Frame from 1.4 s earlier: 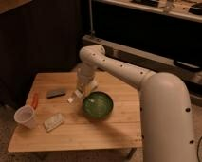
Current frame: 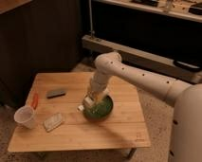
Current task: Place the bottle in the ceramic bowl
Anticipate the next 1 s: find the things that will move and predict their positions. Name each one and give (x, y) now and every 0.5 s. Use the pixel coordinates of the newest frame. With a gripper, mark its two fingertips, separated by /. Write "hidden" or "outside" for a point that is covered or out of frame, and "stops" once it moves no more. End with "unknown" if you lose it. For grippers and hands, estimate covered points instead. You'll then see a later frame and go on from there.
robot's right gripper: (90, 97)/(89, 96) (90, 98)/(88, 97) (93, 104)/(85, 95)

